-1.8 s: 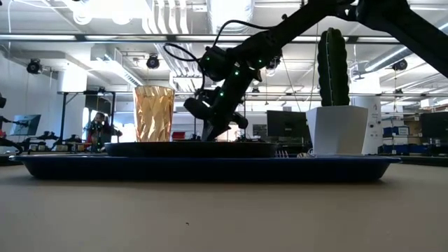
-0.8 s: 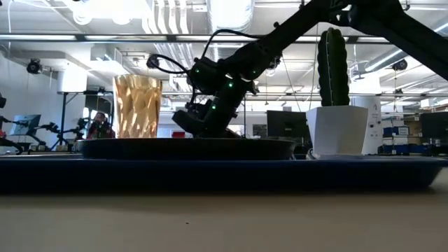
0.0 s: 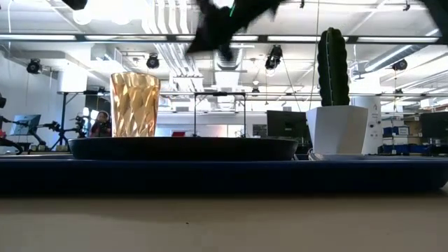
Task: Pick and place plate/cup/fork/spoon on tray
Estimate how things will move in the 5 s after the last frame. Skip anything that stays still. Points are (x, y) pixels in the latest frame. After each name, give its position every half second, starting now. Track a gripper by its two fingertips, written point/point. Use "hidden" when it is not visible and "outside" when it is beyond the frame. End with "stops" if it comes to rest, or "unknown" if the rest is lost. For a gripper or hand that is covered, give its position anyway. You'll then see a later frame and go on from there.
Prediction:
left gripper: outside outside outside outside outside (94, 13)/(102, 21) (106, 24)/(111, 32) (118, 48)/(120, 54) (118, 43)/(119, 50) (118, 46)/(120, 53) (118, 48)/(120, 55)
right gripper: (185, 53)/(188, 55) outside outside outside outside outside outside (369, 15)/(368, 20) (378, 39)/(375, 44) (382, 41)/(379, 46) (379, 46)/(376, 51)

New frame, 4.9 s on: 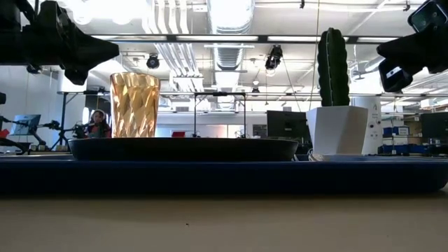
left gripper: (118, 46)/(120, 53) (119, 55)/(120, 61) (104, 59)/(109, 66) (108, 67)/(111, 74) (109, 64)/(113, 71) stops
right gripper: (379, 46)/(377, 51) (379, 47)/(376, 52) (380, 47)/(378, 52) (373, 49)/(371, 54) (361, 54)/(359, 59) (353, 63)/(351, 68) stops

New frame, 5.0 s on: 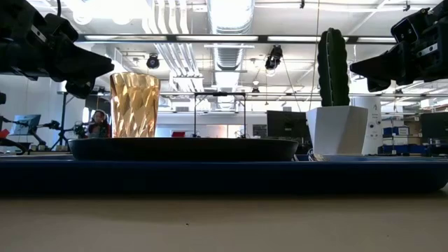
left gripper: (111, 61)/(115, 68) (111, 61)/(115, 68) (111, 61)/(115, 68) (111, 53)/(114, 59) (109, 20)/(111, 25) outside outside outside outside outside outside
right gripper: (351, 64)/(349, 69) (351, 64)/(349, 69) (351, 64)/(349, 69) (351, 52)/(349, 57) (349, 31)/(347, 36) (348, 18)/(347, 23) (317, 38)/(320, 44) (301, 65)/(307, 70) (307, 103)/(312, 106) (313, 141)/(317, 142) (320, 158)/(325, 158)

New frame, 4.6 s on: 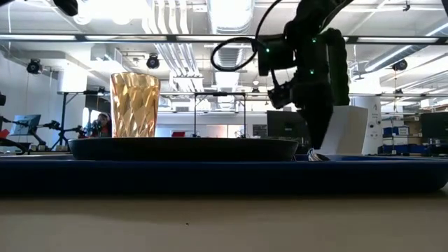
blue tray: (209, 176) (209, 176) (223, 176) stops
black plate: (183, 150) (183, 150) (195, 150) stops
amber faceted cup: (134, 114) (134, 114) (143, 115) stops
metal fork: (294, 158) (294, 158) (304, 159) stops
metal spoon: (317, 157) (317, 157) (328, 158) stops
right gripper: (314, 148)/(318, 149) (322, 160)/(327, 160) (335, 162)/(339, 162) (334, 160)/(338, 160) (326, 149)/(330, 149) (298, 103)/(302, 104) (269, 56)/(274, 59) outside outside outside outside

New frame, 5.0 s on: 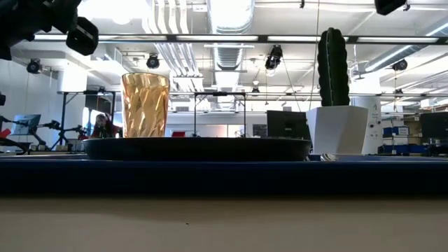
left gripper: outside outside outside (93, 12)/(103, 21) (73, 3)/(83, 13) (63, 5)/(75, 14) (63, 13)/(75, 21) (66, 21)/(78, 29) (69, 29)/(80, 36) (71, 35)/(83, 42) (71, 36)/(83, 44)
right gripper: outside outside outside (361, 47)/(359, 53) (362, 46)/(360, 52) (358, 47)/(356, 53) (355, 51)/(353, 56) (354, 56)/(351, 61) (352, 60)/(350, 65) stops

